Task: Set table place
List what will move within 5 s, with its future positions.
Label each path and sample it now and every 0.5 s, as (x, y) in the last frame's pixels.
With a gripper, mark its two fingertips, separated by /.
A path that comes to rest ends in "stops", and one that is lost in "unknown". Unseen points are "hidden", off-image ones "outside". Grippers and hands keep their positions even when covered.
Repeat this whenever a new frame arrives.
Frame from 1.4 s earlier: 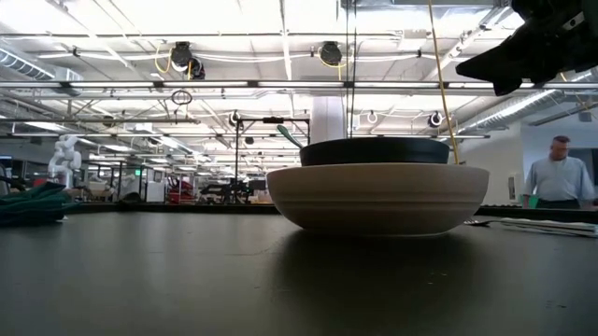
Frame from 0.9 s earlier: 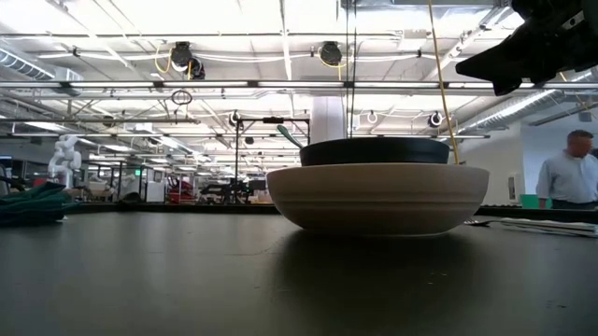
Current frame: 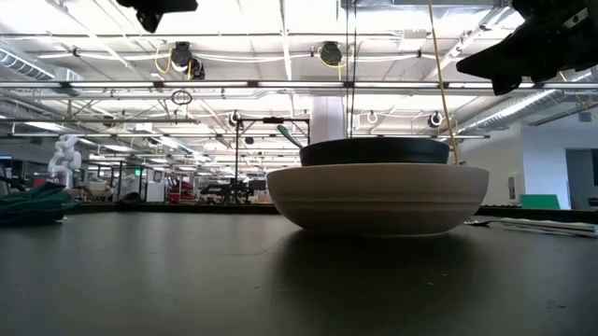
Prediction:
left gripper: (196, 6)/(152, 32) (199, 9)/(160, 42) (171, 21)/(124, 57) (156, 47)/(121, 84) (145, 69)/(121, 104) (142, 77)/(121, 110) (142, 78)/(120, 110) (146, 84)/(118, 113) (153, 102)/(116, 125) (146, 101)/(118, 126) (143, 105)/(117, 130)
right gripper: (457, 66)/(496, 94) (456, 70)/(496, 97) (456, 71)/(496, 98) (455, 69)/(495, 97) (454, 69)/(495, 97) (463, 66)/(495, 94) (477, 59)/(497, 90) (482, 62)/(497, 93) (461, 82)/(493, 114) (465, 70)/(489, 111) (466, 67)/(489, 113)

